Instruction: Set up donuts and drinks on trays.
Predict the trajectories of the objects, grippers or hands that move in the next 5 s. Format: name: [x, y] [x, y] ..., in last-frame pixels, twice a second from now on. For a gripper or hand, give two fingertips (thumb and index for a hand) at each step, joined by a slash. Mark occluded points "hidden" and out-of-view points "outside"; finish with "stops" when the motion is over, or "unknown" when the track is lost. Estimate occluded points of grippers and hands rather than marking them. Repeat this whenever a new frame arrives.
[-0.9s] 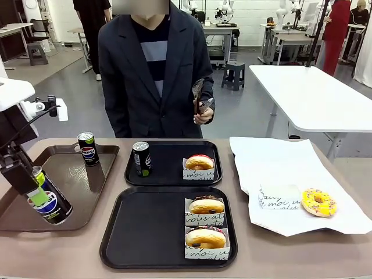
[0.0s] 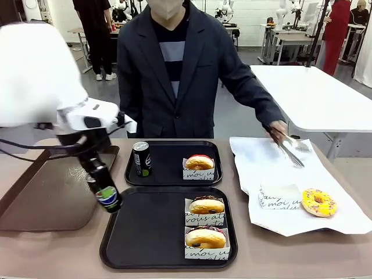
black Pepsi can: [105, 191] [126, 197] [133, 202] stops
yellow sprinkled donut: [319, 202] [319, 202] [313, 186] [298, 154] [282, 135] [266, 117] [255, 114] [224, 105] [177, 101] [164, 108] [176, 124]
white printed paper holder: [280, 197] [280, 197] [280, 197] [280, 197] [280, 197] [280, 197] [239, 147] [179, 127] [166, 120] [165, 119] [177, 132]
metal tongs: [287, 146] [309, 172] [304, 165] [288, 143] [272, 130] [256, 116] [248, 115] [226, 109] [199, 103] [195, 105] [213, 100]
hand on the left: outside outside outside outside outside [271, 188]/[276, 201] [230, 142]/[232, 150] [173, 119]/[171, 128] [157, 109]/[157, 120] [153, 107]/[156, 118] [165, 121]/[168, 131]
hand on the right: [277, 133]/[283, 142] [298, 155]/[306, 160] [297, 154]/[303, 153] [283, 136]/[288, 136] [267, 124]/[270, 129] [252, 112]/[253, 121] [243, 109]/[245, 119] [228, 107]/[223, 116] [212, 99]/[207, 110] [205, 98]/[201, 109] [213, 102]/[210, 112]
robot's left gripper: [109, 195]/[101, 184] [130, 200]/[120, 191] [138, 204]/[127, 195] [142, 205]/[126, 190] [134, 191]/[117, 174] [109, 187]/[89, 172] [108, 186]/[87, 173] [109, 187]/[88, 173] [84, 142]/[61, 142] [37, 107]/[23, 125] outside

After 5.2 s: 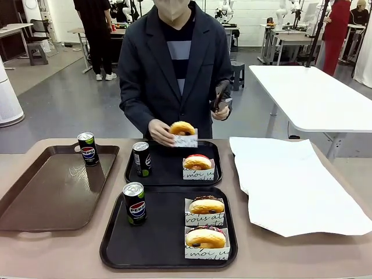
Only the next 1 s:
yellow sprinkled donut: [182, 131] [197, 146] [197, 146]
white printed paper holder: [184, 138] [197, 151] [197, 151]
hand on the left: [171, 128]/[175, 138] [185, 142]/[185, 153] [138, 139]/[133, 145]

